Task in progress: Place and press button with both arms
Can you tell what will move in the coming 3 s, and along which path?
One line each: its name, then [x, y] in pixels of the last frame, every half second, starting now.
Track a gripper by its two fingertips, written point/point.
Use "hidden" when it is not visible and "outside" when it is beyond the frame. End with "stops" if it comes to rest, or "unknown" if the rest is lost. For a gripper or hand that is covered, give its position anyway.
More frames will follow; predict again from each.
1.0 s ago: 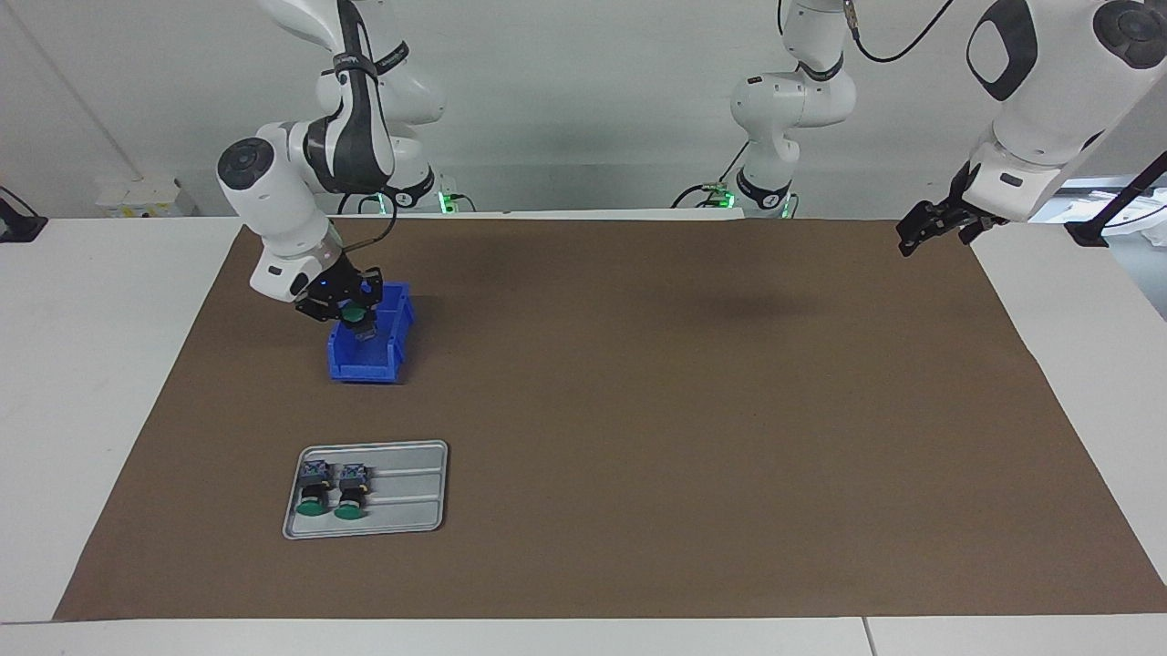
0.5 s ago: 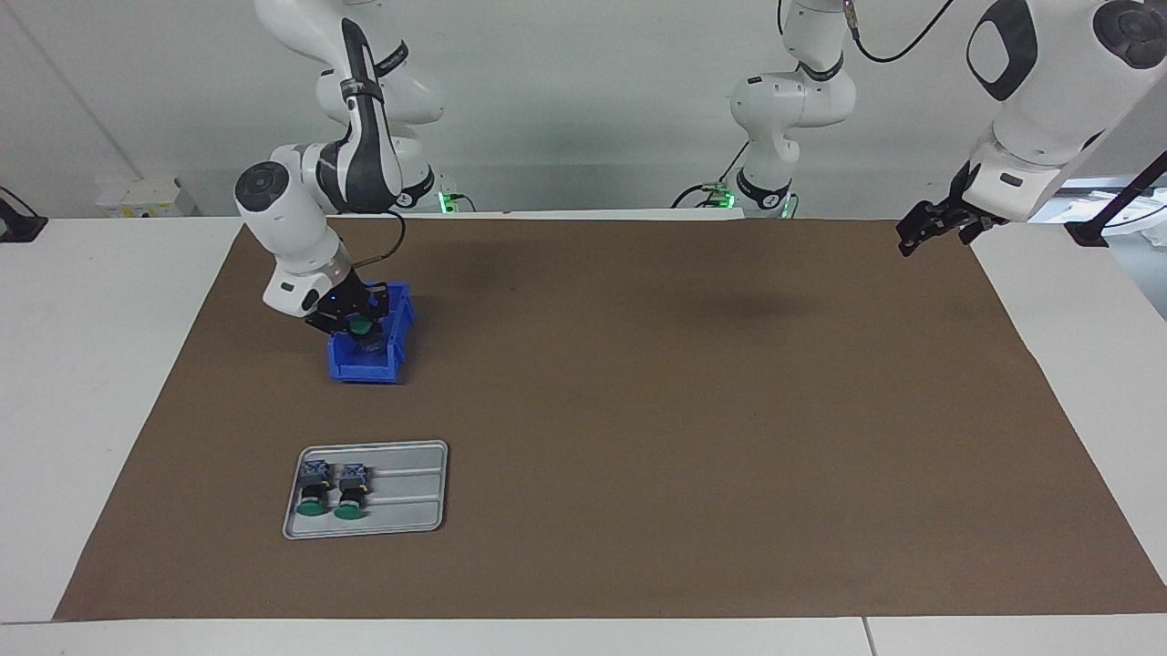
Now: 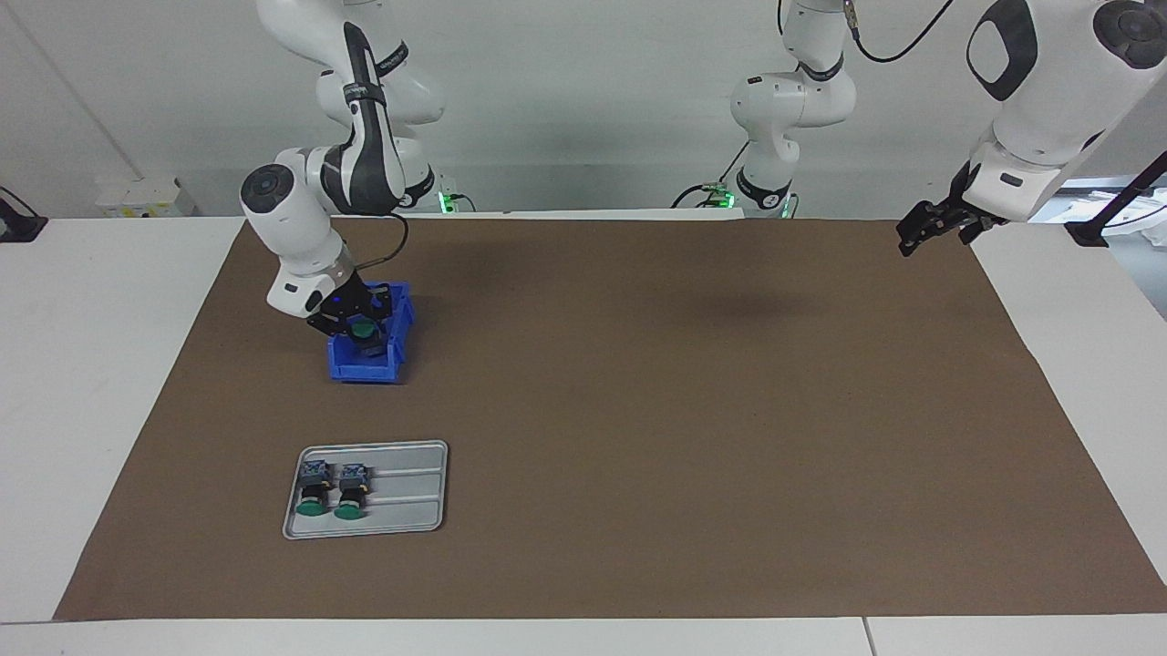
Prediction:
robot's right gripper: [356, 339]/[382, 331] [355, 339]/[382, 330] [331, 325]/[375, 309] [266, 258]/[332, 247] [229, 234]/[298, 228] [240, 235]/[309, 232] unknown

